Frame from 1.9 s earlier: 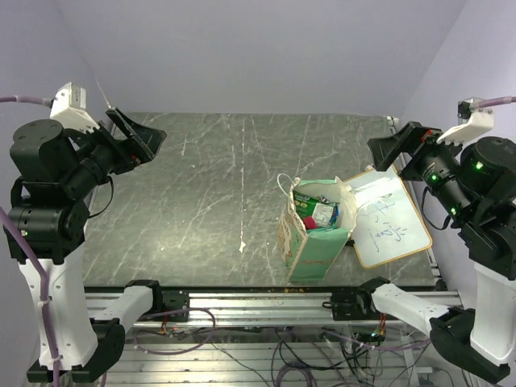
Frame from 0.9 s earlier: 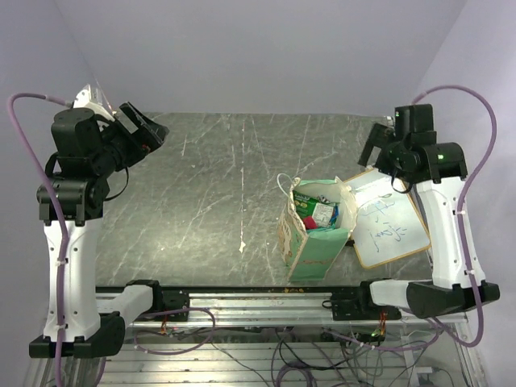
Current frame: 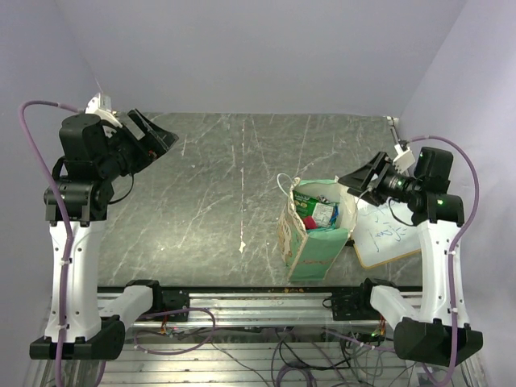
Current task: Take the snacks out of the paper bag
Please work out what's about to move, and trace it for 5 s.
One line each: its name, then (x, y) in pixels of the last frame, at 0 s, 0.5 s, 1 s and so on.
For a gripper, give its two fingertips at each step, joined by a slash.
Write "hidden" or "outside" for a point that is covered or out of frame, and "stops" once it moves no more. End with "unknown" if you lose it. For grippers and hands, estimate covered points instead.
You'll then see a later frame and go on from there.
green paper bag: (315, 228) (315, 228) (315, 228) (311, 228) (286, 200) (283, 178) (285, 164) (275, 182) (275, 185) (285, 185) (288, 185)
green and yellow snack packet: (315, 210) (315, 210) (315, 210) (312, 210) (275, 193) (268, 171) (268, 154) (257, 184) (258, 193) (273, 196) (278, 197)
teal snack packet: (322, 228) (322, 228) (322, 228) (319, 228) (289, 200) hidden hidden hidden hidden hidden hidden
blue candy packet: hidden hidden hidden hidden hidden hidden hidden hidden (255, 190) (270, 193) hidden
robot's left gripper: (155, 152)/(176, 136) (158, 150)/(179, 135) (160, 148)/(181, 132) (161, 147)/(181, 132) (162, 146)/(182, 130) (169, 151)/(188, 135) (198, 188)/(217, 174) (193, 194)/(213, 181) (196, 202)/(216, 190) (234, 198)/(252, 197) (278, 194)/(287, 197)
robot's right gripper: (340, 179)/(348, 188) (335, 172)/(339, 182) (330, 165)/(329, 178) (312, 164)/(311, 175) (305, 132)/(305, 132) (298, 106)/(298, 107) (297, 112)/(297, 112) (263, 163)/(263, 163) (267, 158)/(268, 158) (290, 131)/(290, 131) (293, 125)/(293, 125)

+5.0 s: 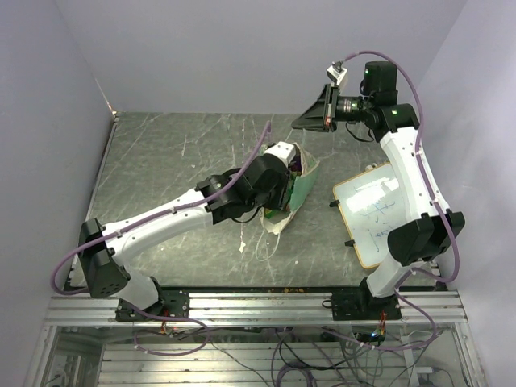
green and yellow snack packet: (278, 197) (278, 196) hidden hidden hidden hidden (282, 202) (283, 194) (283, 185) (268, 178) (228, 172)
robot's left gripper: (278, 193)/(287, 196) (280, 196)/(288, 199) (280, 203)/(288, 207) (275, 197)/(283, 201) (271, 194)/(282, 199) (277, 191)/(291, 199) (277, 193)/(294, 202) (281, 197)/(292, 202) (284, 197)/(284, 197) (273, 182)/(273, 182) (209, 186)/(209, 186)

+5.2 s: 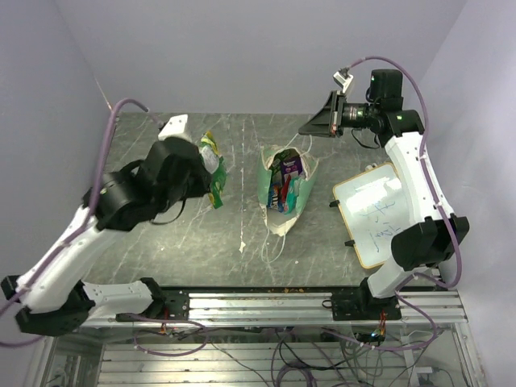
green and yellow snack packet: (211, 169) (185, 159) (182, 166) (179, 176) (177, 181) stops
robot's left gripper: (210, 176)/(210, 176) (187, 154)/(187, 154) (175, 165)/(176, 160) (163, 211)/(171, 191) (220, 183)/(236, 172) (295, 204)/(299, 205) (291, 209)/(292, 210) (282, 205)/(292, 209) (284, 191)/(298, 195) (294, 193)/(297, 194) (292, 188)/(292, 188)

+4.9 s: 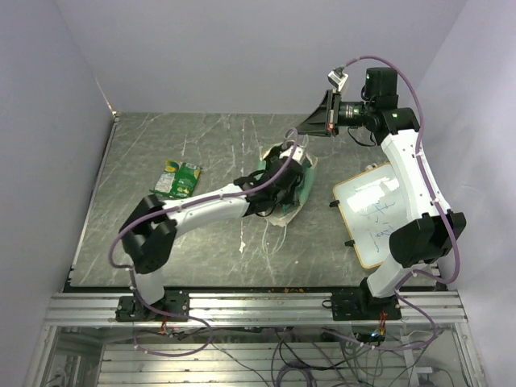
teal snack packet: (290, 192) (283, 182) (246, 182) (197, 131) (179, 150) (179, 159) (178, 168) (179, 174) (176, 176) stops
robot's left gripper: (293, 192)/(293, 192) (276, 192)/(276, 192) (242, 193)/(242, 193) (198, 128)/(198, 128) (177, 147)/(177, 147) (177, 157)/(177, 157) (173, 173)/(173, 173) (175, 184)/(175, 184) (172, 187)/(172, 187) (169, 190)/(169, 187) (159, 196)/(162, 183)

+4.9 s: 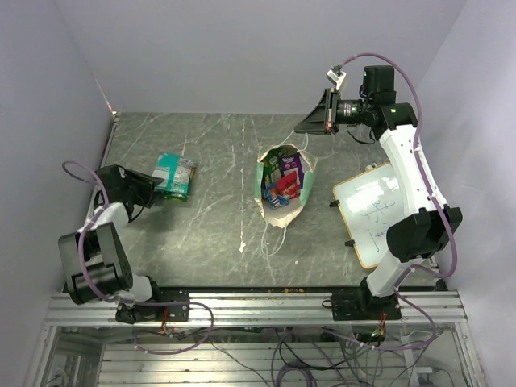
blue candy packet: (276, 196) (276, 198) (276, 199) hidden hidden hidden hidden hidden (280, 188) (219, 204) (213, 191)
robot's left gripper: (159, 193)/(162, 180) (182, 203)/(192, 187) (248, 209)/(263, 205) (281, 214)/(289, 214) (279, 213)/(288, 212) (270, 209)/(287, 206) (268, 203)/(280, 201) (279, 198)/(281, 198) (275, 190)/(278, 191) (213, 199)/(216, 199) (211, 187)/(213, 187)
robot's right gripper: (295, 129)/(296, 129) (296, 132)/(296, 133) (294, 134)/(294, 134) (292, 135)/(292, 135) (292, 133)/(292, 134) (292, 133)/(292, 134) (292, 133)/(292, 133) (293, 136)/(293, 136) (297, 136)/(297, 136) (298, 141)/(298, 141) (296, 143)/(297, 144)

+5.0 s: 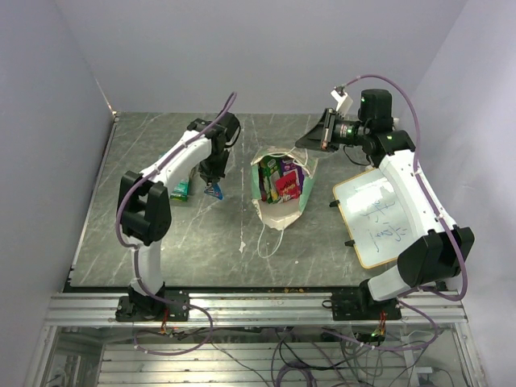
green paper bag: (282, 185) (282, 185) (282, 186) (282, 186) (282, 186) (282, 186) (282, 174) (284, 168) (284, 169) (285, 175) (285, 178)
robot's left gripper: (211, 184)/(214, 185) (207, 188)/(209, 189) (205, 191)/(208, 192) (196, 174)/(214, 176) (256, 203)/(273, 207) (281, 196)/(291, 201) (284, 190)/(292, 195) (278, 180)/(285, 184) (279, 184)/(283, 186) (279, 183)/(285, 186) (281, 179)/(292, 185)
robot's right gripper: (296, 144)/(297, 144) (295, 143)/(295, 144) (295, 143)/(295, 144) (294, 143)/(294, 143) (293, 143)/(294, 143) (294, 143)/(294, 143) (295, 144)/(295, 144) (296, 143)/(296, 143) (296, 141)/(296, 141) (294, 133)/(294, 133) (294, 131)/(294, 131)

